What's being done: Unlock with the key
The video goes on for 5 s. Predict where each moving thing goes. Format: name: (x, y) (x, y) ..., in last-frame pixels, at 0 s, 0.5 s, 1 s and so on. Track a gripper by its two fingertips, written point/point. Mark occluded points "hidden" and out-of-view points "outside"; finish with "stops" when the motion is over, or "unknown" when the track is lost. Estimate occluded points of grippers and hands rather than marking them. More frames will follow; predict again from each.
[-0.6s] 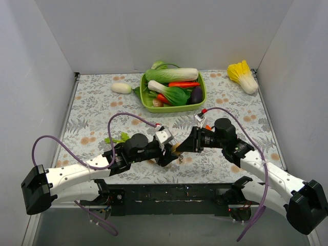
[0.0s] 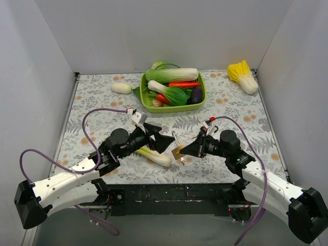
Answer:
brass padlock with long shackle and keys: (177, 148) (178, 142) (178, 136) (177, 137) (178, 148) (178, 152) (178, 153) (178, 154) (177, 153) (176, 151) (176, 150)
robot's left gripper: (162, 128)/(175, 138) (168, 138)/(179, 138) (177, 143)/(180, 143) (175, 144)/(177, 145) (170, 152)/(171, 152) (170, 155)/(170, 156) (169, 154)/(169, 154) (168, 152)/(168, 153) (167, 149)/(168, 150) (167, 147)/(167, 147) (167, 146)/(167, 146)
robot's right gripper: (180, 151)/(180, 151) (180, 142)/(180, 142) (181, 139)/(181, 139) (180, 141)/(180, 141) (187, 128)/(191, 123) (186, 138)/(188, 131) (187, 146)/(188, 140) (187, 147)/(189, 143) (188, 145)/(188, 144) (189, 145)/(191, 140) (189, 148)/(192, 144)

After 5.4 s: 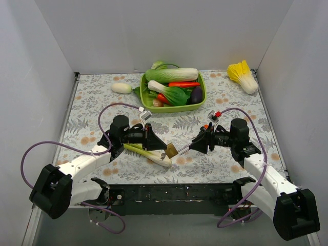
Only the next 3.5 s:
brass padlock with long shackle and keys: (176, 150) (176, 145) (177, 140) (177, 135) (178, 130) (180, 128) stops
robot's left gripper: (167, 146)/(167, 146) (166, 141)/(167, 142) (167, 135)/(168, 135) (167, 127)/(170, 127) (156, 120)/(170, 121) (133, 111)/(149, 112) (109, 112)/(124, 105) (98, 106)/(114, 101)
robot's right gripper: (189, 146)/(192, 141) (191, 142)/(191, 142) (190, 139)/(191, 139) (190, 132)/(190, 132) (191, 126)/(191, 126) (193, 122)/(200, 123) (209, 114)/(218, 115) (231, 114)/(242, 115)

